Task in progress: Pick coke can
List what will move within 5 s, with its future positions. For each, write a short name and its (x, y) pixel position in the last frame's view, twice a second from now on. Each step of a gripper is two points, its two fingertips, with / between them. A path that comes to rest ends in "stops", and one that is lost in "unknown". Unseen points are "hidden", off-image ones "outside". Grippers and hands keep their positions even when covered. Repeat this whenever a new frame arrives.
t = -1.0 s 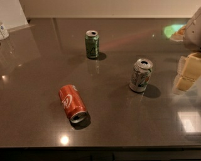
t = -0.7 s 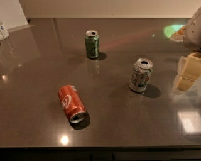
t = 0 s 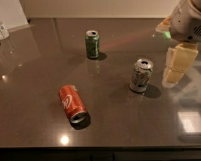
red Coke can: (73, 103) (73, 103) (73, 103) (73, 104) (72, 104) (73, 104) (72, 104) (73, 103) (73, 103) (72, 100) (71, 97)
robot gripper: (156, 30)/(166, 86) (127, 28)/(146, 82) (102, 33)/(132, 83) (79, 43)/(119, 86) (56, 53)/(107, 88) (43, 70)/(101, 95) (37, 88)/(98, 101) (42, 98)/(99, 104) (49, 103)/(96, 106) (54, 98)/(90, 102) (58, 93)/(83, 97)

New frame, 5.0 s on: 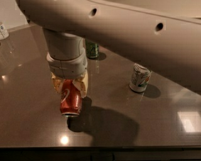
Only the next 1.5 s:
red Coke can: (71, 97) (69, 75) (64, 59) (61, 50)
robot gripper: (58, 93)/(83, 97) (56, 70)/(83, 78) (52, 52)/(79, 63) (49, 42)/(76, 55)

